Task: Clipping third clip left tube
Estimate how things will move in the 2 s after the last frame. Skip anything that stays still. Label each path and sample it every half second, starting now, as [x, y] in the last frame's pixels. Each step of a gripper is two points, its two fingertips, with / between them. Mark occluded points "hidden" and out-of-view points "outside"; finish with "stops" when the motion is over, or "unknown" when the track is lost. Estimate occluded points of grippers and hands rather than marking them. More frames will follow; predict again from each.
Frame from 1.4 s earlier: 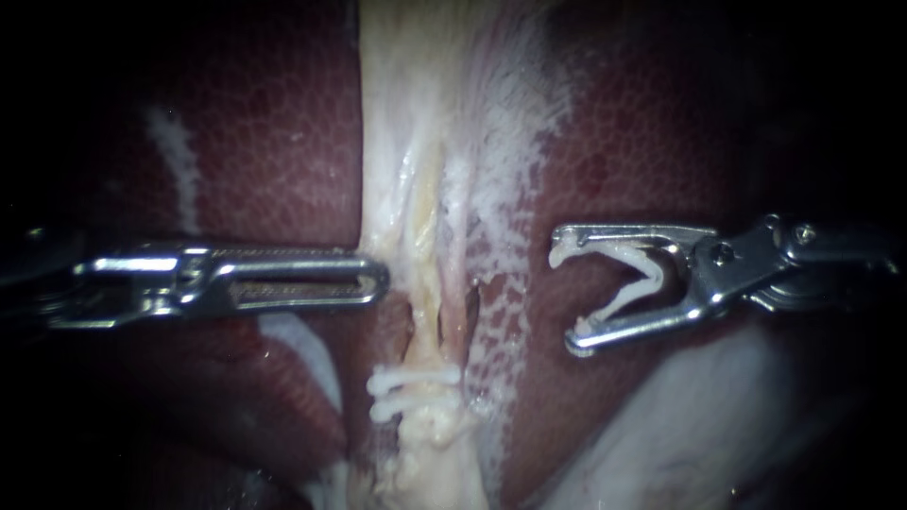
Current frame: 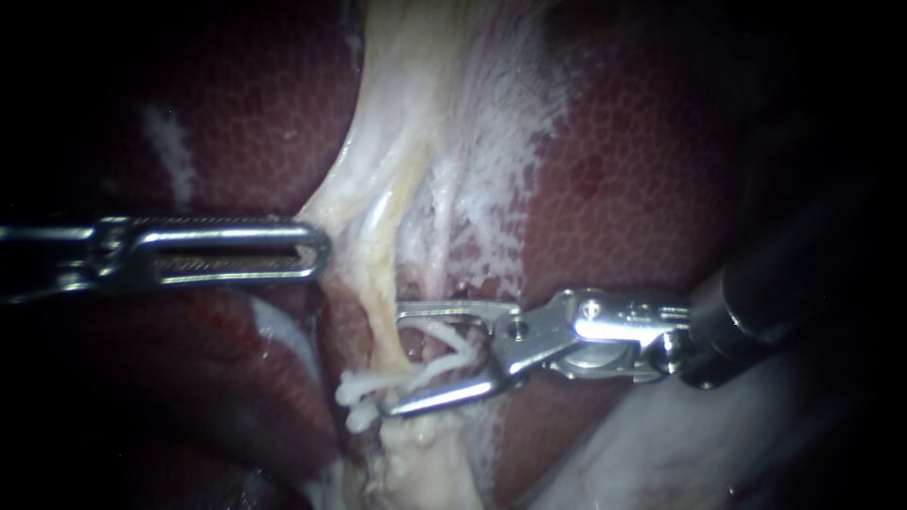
white surgical clip: [428, 354] [405, 380] [371, 354] [370, 327] [368, 299]
right gripper: [371, 313]/[383, 409] [354, 337]/[368, 432] [322, 309]/[339, 408] [319, 300]/[327, 364] [316, 292]/[315, 320]

